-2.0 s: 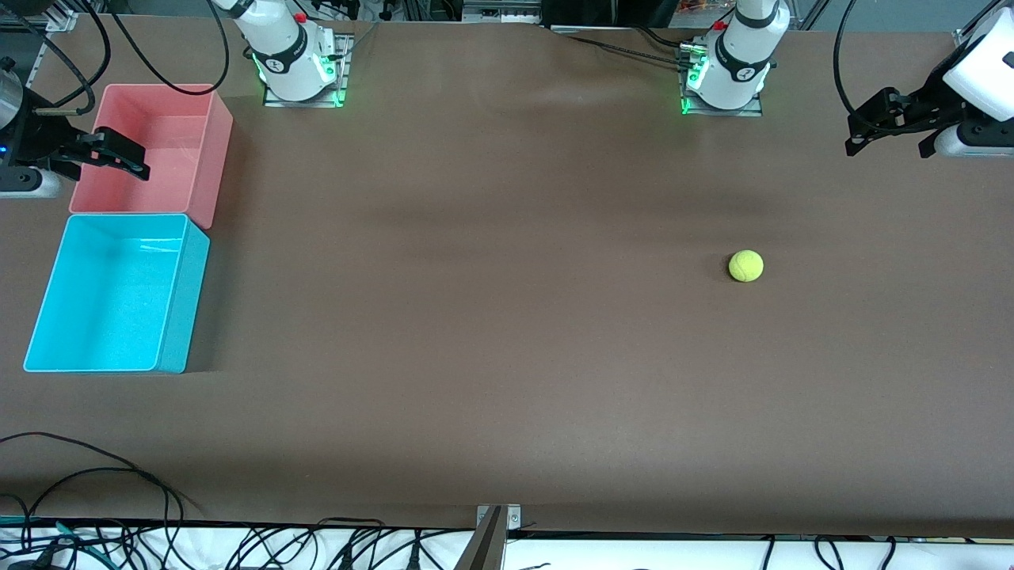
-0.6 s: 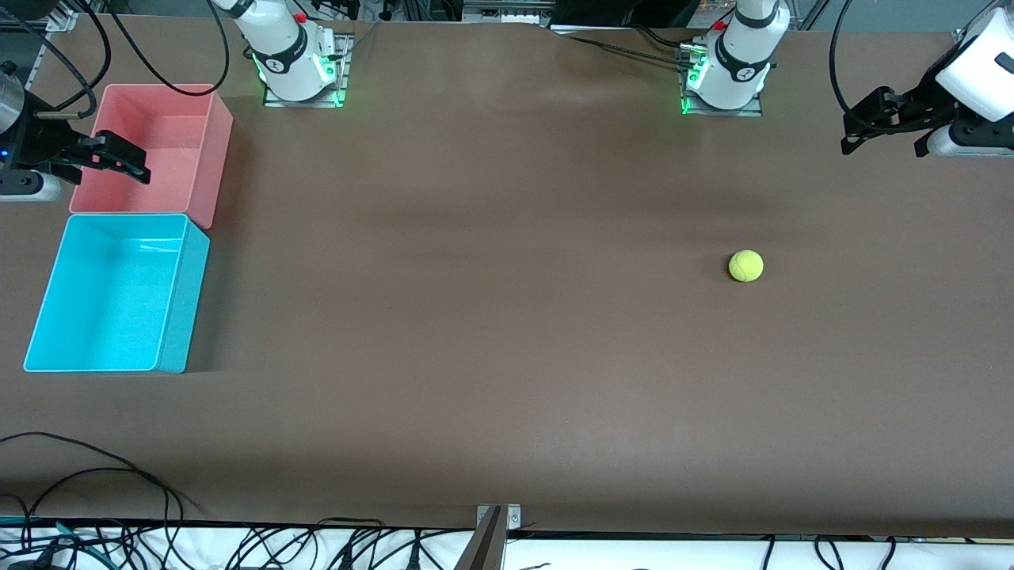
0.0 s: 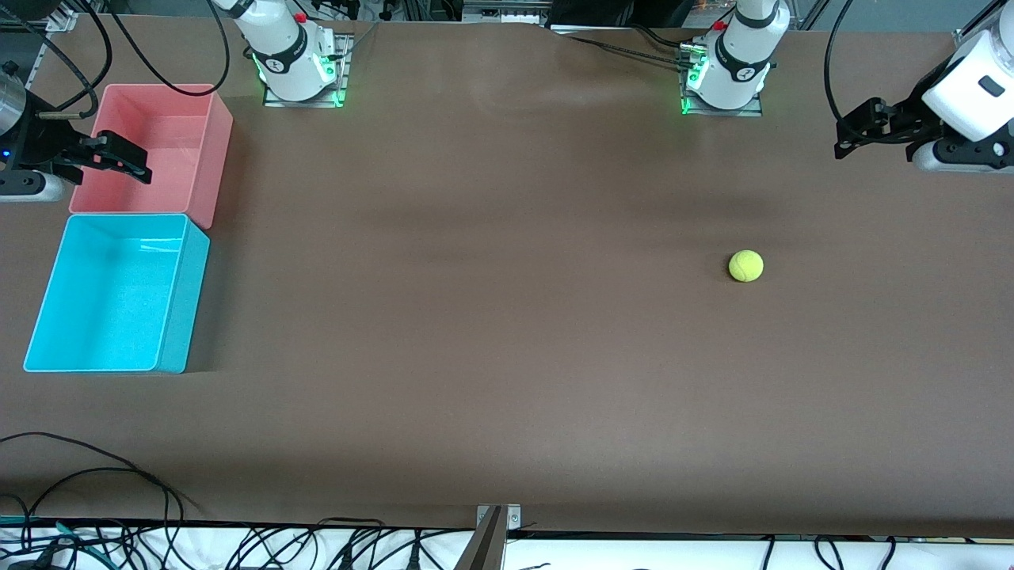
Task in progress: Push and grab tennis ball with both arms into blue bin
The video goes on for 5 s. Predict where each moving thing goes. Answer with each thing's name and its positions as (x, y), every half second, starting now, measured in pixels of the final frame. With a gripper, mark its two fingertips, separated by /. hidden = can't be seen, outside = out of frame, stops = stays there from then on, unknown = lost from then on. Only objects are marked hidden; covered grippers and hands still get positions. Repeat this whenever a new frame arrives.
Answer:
robot's left gripper: (839, 151)/(905, 154) (833, 158)/(897, 161) (829, 169)/(892, 171) (823, 191)/(883, 193) (841, 209)/(904, 215) (850, 215)/(901, 240) (847, 235)/(866, 258) (833, 248)/(835, 252) (818, 257)/(818, 258) (802, 270)/(802, 270) (784, 262)/(784, 262)

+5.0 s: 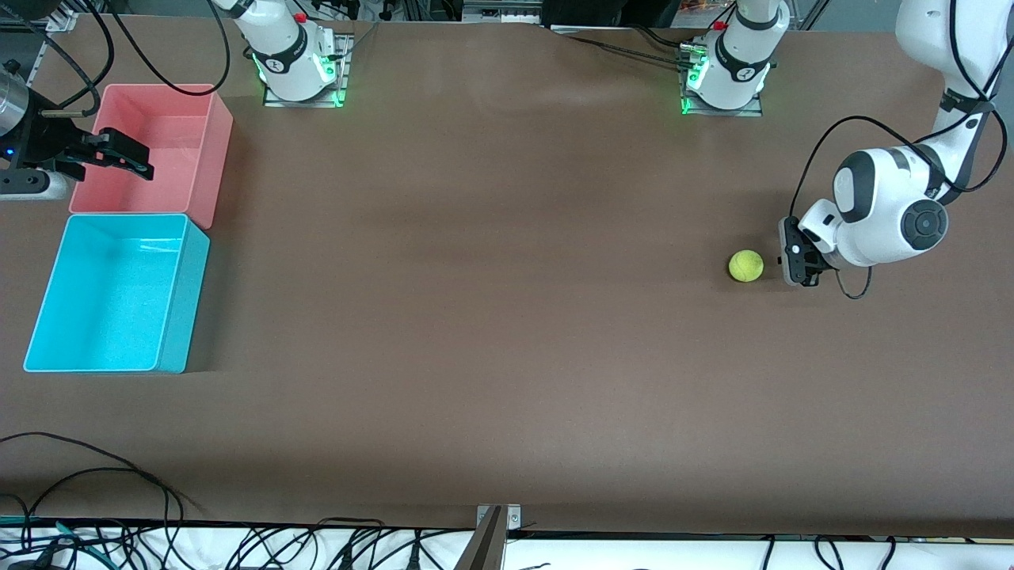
yellow tennis ball: (746, 266) (746, 266) (746, 266) (746, 266) (746, 266) (746, 266) (649, 271) (511, 278) (380, 279) (266, 275) (228, 269)
robot's left gripper: (783, 262)/(783, 262) (770, 260)/(770, 261) (768, 261)/(768, 261) (766, 264)/(766, 264) (770, 267)/(770, 267) (769, 266)/(769, 267) (689, 270)/(690, 270) (671, 271)/(671, 271) (671, 269)/(672, 270) (678, 268)/(678, 268) (697, 269)/(697, 269)
robot's right gripper: (85, 175)/(148, 174) (86, 175)/(148, 174) (85, 175)/(148, 174) (85, 175)/(148, 174) (85, 175)/(148, 174) (85, 175)/(148, 174) (85, 175)/(148, 174) (93, 174)/(154, 172) (145, 216)/(198, 214) (196, 243)/(241, 241) (197, 244)/(241, 242)

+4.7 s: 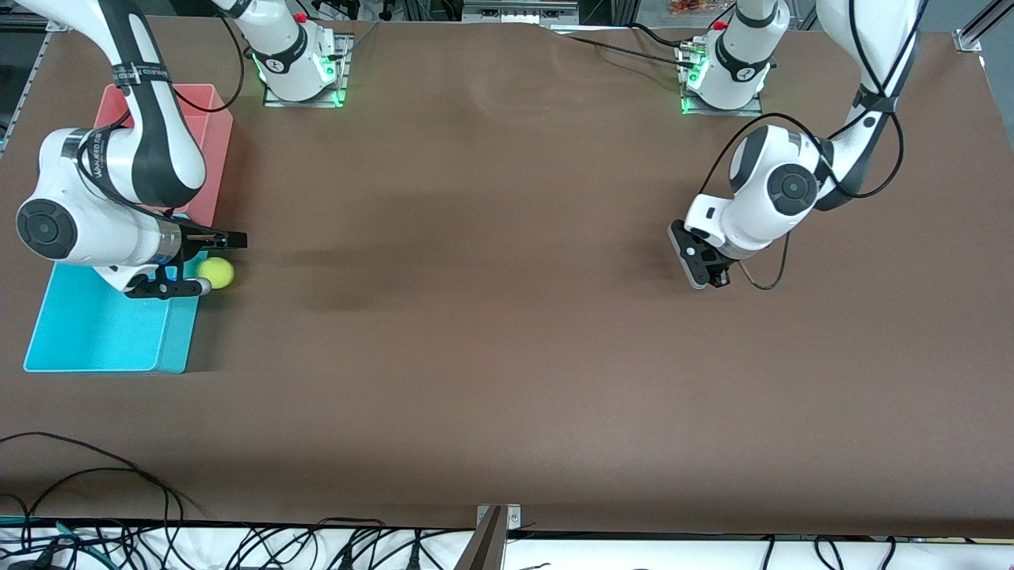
yellow tennis ball: (215, 272) (239, 266) (261, 263) (275, 260) (279, 256) (280, 252) (279, 251) (265, 256) (213, 262) (148, 252) (135, 243)
robot's left gripper: (692, 269)/(693, 269) (700, 267)/(700, 267) (719, 245)/(733, 270) (738, 213)/(763, 253) (757, 203)/(788, 242) (802, 191)/(844, 231) (836, 158)/(894, 193) (854, 128)/(925, 149) (848, 154)/(916, 158) (846, 168)/(912, 171) (849, 168)/(915, 170)
robot's right gripper: (197, 244)/(241, 242) (199, 251)/(243, 249) (220, 263)/(261, 261) (242, 264)/(281, 263) (252, 261)/(290, 260) (263, 254)/(300, 253) (268, 247)/(303, 245) (270, 253)/(292, 251) (210, 265)/(236, 261) (135, 253)/(158, 245) (145, 247)/(161, 238)

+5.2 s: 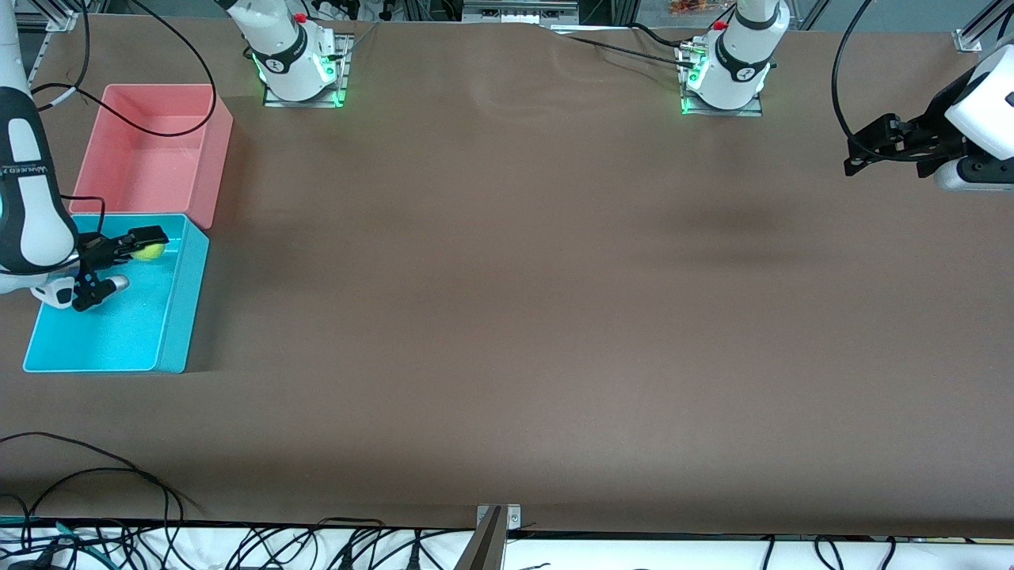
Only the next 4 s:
yellow tennis ball: (147, 244) (157, 245) (166, 245) stops
robot's right gripper: (156, 246)/(171, 237) (154, 252)/(177, 237) (142, 255)/(167, 239) (75, 243)/(114, 227) (13, 236)/(71, 222) outside/(55, 210) (55, 195)/(116, 206) (50, 181)/(111, 193) (53, 170)/(111, 182)

